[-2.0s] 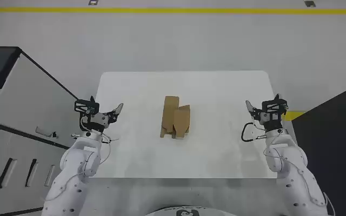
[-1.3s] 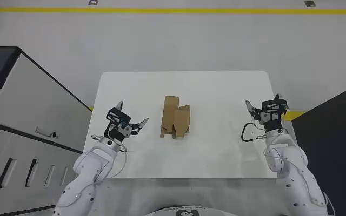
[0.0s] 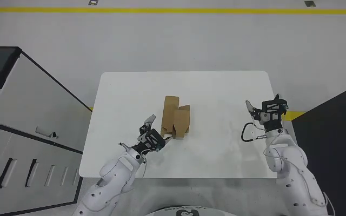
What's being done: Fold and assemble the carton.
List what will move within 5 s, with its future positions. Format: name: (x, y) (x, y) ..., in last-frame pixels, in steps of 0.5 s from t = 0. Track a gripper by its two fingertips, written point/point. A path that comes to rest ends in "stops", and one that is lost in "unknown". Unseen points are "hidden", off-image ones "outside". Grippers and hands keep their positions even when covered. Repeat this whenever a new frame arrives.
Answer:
robot's left gripper: (152, 114)/(173, 139) (157, 116)/(176, 141) (156, 117)/(174, 137) (160, 120)/(175, 140) (160, 119)/(175, 139) (160, 118)/(175, 137) (163, 119)/(173, 132) (168, 124)/(174, 133) (169, 122)/(176, 132) (168, 120)/(174, 129) (172, 124)/(172, 124)

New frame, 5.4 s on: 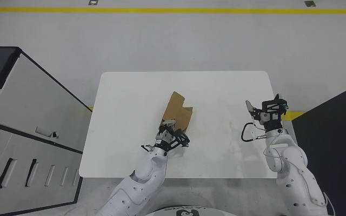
brown cardboard carton: (176, 114) (183, 113) (185, 112) (193, 118) (200, 125) (207, 137) (205, 135) (207, 136) (208, 136) (209, 137) (210, 139)
robot's left gripper: (173, 120)/(173, 120) (179, 118)/(179, 118) (181, 118)/(181, 118) (188, 124)/(188, 124) (191, 127)/(191, 127) (196, 137)/(197, 138) (196, 135)/(196, 136) (197, 138)/(197, 138) (197, 137)/(197, 137) (199, 137)/(199, 138) (200, 139)/(200, 140)
robot's right gripper: (243, 102)/(279, 96) (243, 102)/(279, 96) (241, 102)/(276, 94) (242, 110)/(271, 89) (238, 114)/(265, 91) (230, 132)/(243, 104) (228, 139)/(235, 112) (230, 148)/(229, 122) (230, 152)/(227, 126) (229, 154)/(224, 128) (223, 154)/(219, 134)

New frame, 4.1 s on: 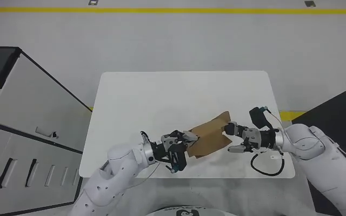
brown cardboard carton: (209, 136) (210, 138) (211, 139) (212, 139) (214, 139) (215, 137) (216, 132) (217, 128) (220, 125) (220, 123) (220, 122)
robot's left gripper: (198, 137)/(198, 137) (199, 137)/(199, 138) (200, 140)/(200, 140) (201, 141)/(201, 141) (201, 137)/(201, 142) (185, 111)/(196, 146) (180, 108)/(192, 143) (180, 108)/(192, 143) (175, 107)/(191, 142) (175, 106)/(192, 141) (183, 114)/(191, 130)
robot's right gripper: (228, 152)/(225, 127) (228, 155)/(223, 129) (222, 154)/(218, 136) (218, 151)/(216, 142) (216, 147)/(216, 147) (221, 141)/(221, 140) (222, 137)/(222, 137) (227, 128)/(226, 128) (228, 125)/(227, 125) (227, 124)/(226, 124) (231, 122)/(230, 122)

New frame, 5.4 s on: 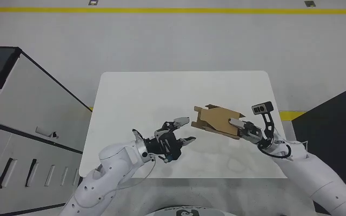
brown cardboard carton: (217, 120) (216, 120) (215, 120) (215, 120) (213, 121) (213, 120) (213, 119) (214, 121) (216, 123) (217, 125) (214, 127)
robot's left gripper: (187, 116)/(196, 141) (194, 120)/(201, 141) (198, 122)/(204, 142) (200, 124)/(205, 142) (197, 122)/(203, 141) (201, 124)/(206, 143) (203, 128)/(206, 146) (206, 132)/(209, 149) (196, 123)/(201, 142) (187, 121)/(189, 125) (189, 123)/(189, 123)
robot's right gripper: (227, 121)/(227, 121) (224, 121)/(224, 121) (223, 121)/(223, 121) (222, 119)/(222, 119) (222, 121)/(222, 121) (221, 118)/(221, 118) (221, 115)/(221, 115) (218, 115)/(218, 115) (220, 118)/(220, 118) (226, 121)/(226, 121) (224, 126)/(223, 126)

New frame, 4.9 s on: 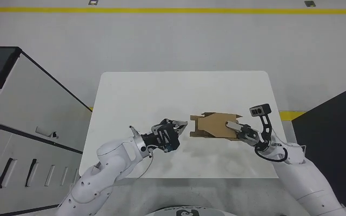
brown cardboard carton: (215, 126) (211, 132) (209, 136) (210, 135) (209, 134) (207, 137) (208, 140) (207, 142) (206, 143) (205, 143) (207, 140)
robot's left gripper: (188, 123)/(188, 123) (196, 127)/(196, 128) (194, 124)/(194, 124) (192, 122)/(193, 123) (196, 126)/(196, 127) (197, 126)/(197, 127) (196, 126)/(196, 127) (195, 126)/(195, 127) (197, 127)/(197, 128) (200, 130)/(200, 130) (191, 119)/(191, 119)
robot's right gripper: (224, 124)/(224, 124) (220, 130)/(219, 130) (216, 133)/(216, 133) (218, 132)/(217, 132) (217, 131)/(217, 131) (213, 138)/(213, 138) (214, 140)/(214, 140) (211, 145)/(211, 145) (209, 147)/(209, 147) (207, 148)/(207, 148) (212, 141)/(212, 141)

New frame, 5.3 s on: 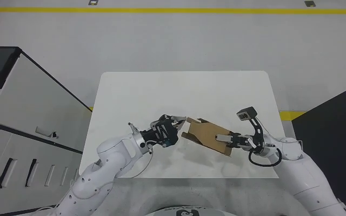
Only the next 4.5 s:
brown cardboard carton: (208, 136) (211, 134) (211, 136) (209, 137) (207, 136) (208, 134) (215, 129) (217, 128) (222, 129) (224, 129)
robot's left gripper: (187, 118)/(187, 119) (193, 125)/(193, 125) (198, 129)/(199, 129) (201, 131)/(201, 131) (204, 133)/(204, 133) (201, 125)/(202, 126) (187, 115)/(187, 115) (182, 106)/(190, 124) (172, 98)/(189, 135) (173, 99)/(189, 134)
robot's right gripper: (214, 138)/(214, 138) (216, 135)/(216, 135) (213, 137)/(213, 137) (209, 136)/(209, 136) (206, 135)/(206, 135) (209, 135)/(209, 135) (220, 130)/(220, 130) (223, 127)/(223, 128) (234, 126)/(234, 126) (231, 127)/(231, 127)

